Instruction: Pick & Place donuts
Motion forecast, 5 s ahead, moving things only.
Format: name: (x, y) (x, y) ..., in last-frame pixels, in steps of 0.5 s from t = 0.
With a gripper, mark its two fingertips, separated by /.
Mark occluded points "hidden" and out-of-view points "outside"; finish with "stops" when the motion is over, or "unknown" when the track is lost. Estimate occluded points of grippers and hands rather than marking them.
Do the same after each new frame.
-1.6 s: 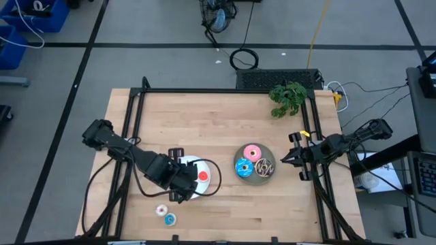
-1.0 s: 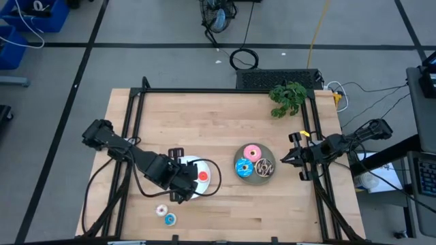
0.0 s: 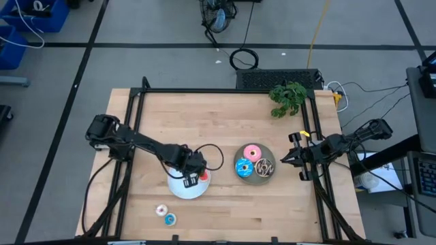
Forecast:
robot's left gripper: (192, 168)/(192, 169) (193, 170)/(193, 173) (191, 166)/(194, 176) (193, 168)/(194, 177) (189, 175)/(189, 179) (184, 195)/(184, 196) (169, 211)/(169, 211) (171, 214)/(171, 214) (174, 211)/(174, 214) (174, 215)/(174, 224) (170, 209)/(170, 221)

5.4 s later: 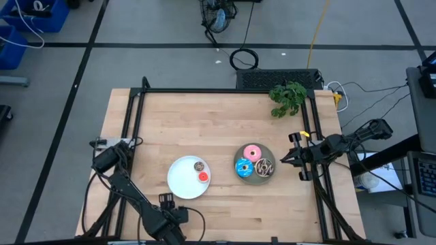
robot's left gripper: (171, 209)/(171, 221) (167, 208)/(168, 219) (172, 215)/(172, 218) (178, 214)/(178, 215) (179, 194)/(179, 195) (188, 174)/(188, 175) (188, 170)/(188, 171) (185, 169)/(185, 169) (186, 165)/(187, 173) (185, 164)/(188, 174) (184, 160)/(187, 170)

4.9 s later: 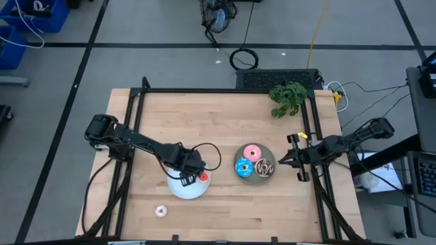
robot's left gripper: (186, 160)/(189, 170) (184, 160)/(188, 170) (184, 161)/(188, 171) (183, 166)/(187, 176) (183, 169)/(187, 179) (187, 170)/(191, 180) (192, 173)/(196, 183) (193, 173)/(197, 183) (186, 170)/(189, 181) (180, 169)/(183, 181) (183, 163)/(186, 175)
robot's right gripper: (280, 162)/(280, 162) (273, 165)/(273, 165) (253, 169)/(253, 169) (221, 174)/(221, 174) (201, 180)/(201, 180) (196, 180)/(196, 180) (195, 180)/(195, 180) (197, 182)/(197, 182) (204, 184)/(204, 184) (250, 173)/(250, 173) (275, 164)/(275, 164)

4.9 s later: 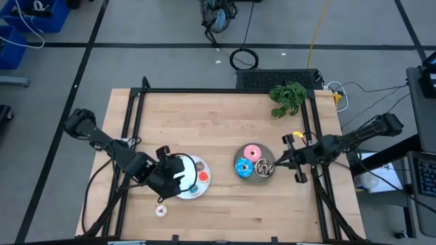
robot's left gripper: (182, 164)/(185, 176) (181, 169)/(184, 180) (178, 177)/(180, 188) (174, 196)/(175, 209) (160, 222)/(163, 234) (160, 230)/(160, 233) (160, 218)/(161, 221) (161, 215)/(163, 224) (160, 212)/(162, 219) (163, 213)/(164, 219) (163, 214)/(163, 215)

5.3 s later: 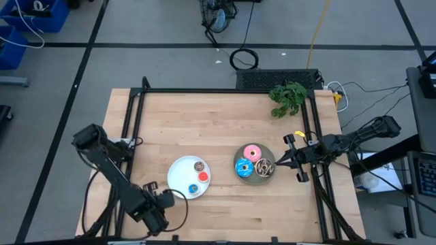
robot's left gripper: (162, 208)/(162, 208) (164, 193)/(164, 194) (168, 186)/(168, 187) (187, 175)/(187, 176) (184, 174)/(185, 177) (187, 173)/(189, 187) (183, 175)/(184, 187) (181, 158)/(181, 158) (174, 138)/(174, 139) (169, 138)/(169, 138) (173, 142)/(173, 142)
robot's right gripper: (276, 164)/(276, 164) (276, 164)/(276, 164) (276, 164)/(276, 164) (276, 164)/(276, 164) (276, 164)/(276, 164) (276, 164)/(276, 164) (276, 164)/(276, 164) (275, 163)/(275, 163) (276, 160)/(276, 160) (275, 155)/(275, 155) (276, 145)/(276, 145)

